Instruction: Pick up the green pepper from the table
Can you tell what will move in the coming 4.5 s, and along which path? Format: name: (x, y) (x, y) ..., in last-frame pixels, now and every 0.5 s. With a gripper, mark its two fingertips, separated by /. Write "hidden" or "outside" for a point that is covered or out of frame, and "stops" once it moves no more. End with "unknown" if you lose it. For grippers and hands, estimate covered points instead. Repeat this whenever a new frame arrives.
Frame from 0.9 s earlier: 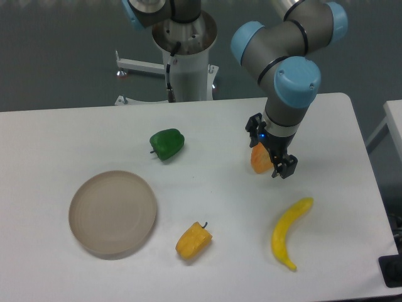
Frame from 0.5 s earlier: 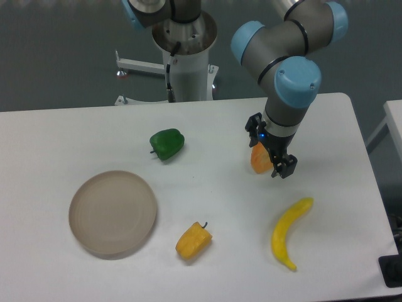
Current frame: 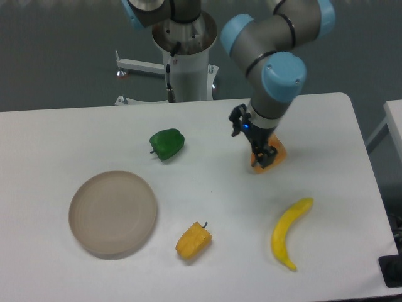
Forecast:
green bell pepper: (167, 144) (167, 144) (167, 144) (167, 144) (171, 148) (184, 154) (225, 154) (260, 151) (269, 153) (271, 152)
gripper: (258, 165)/(239, 137) (220, 148)/(204, 122) (189, 153)/(169, 129) (180, 154)/(161, 131) (177, 157)/(161, 137) (188, 157)/(183, 151) (233, 156)/(227, 150) (271, 156)/(265, 150) (277, 156)/(271, 150) (277, 156)/(272, 149)

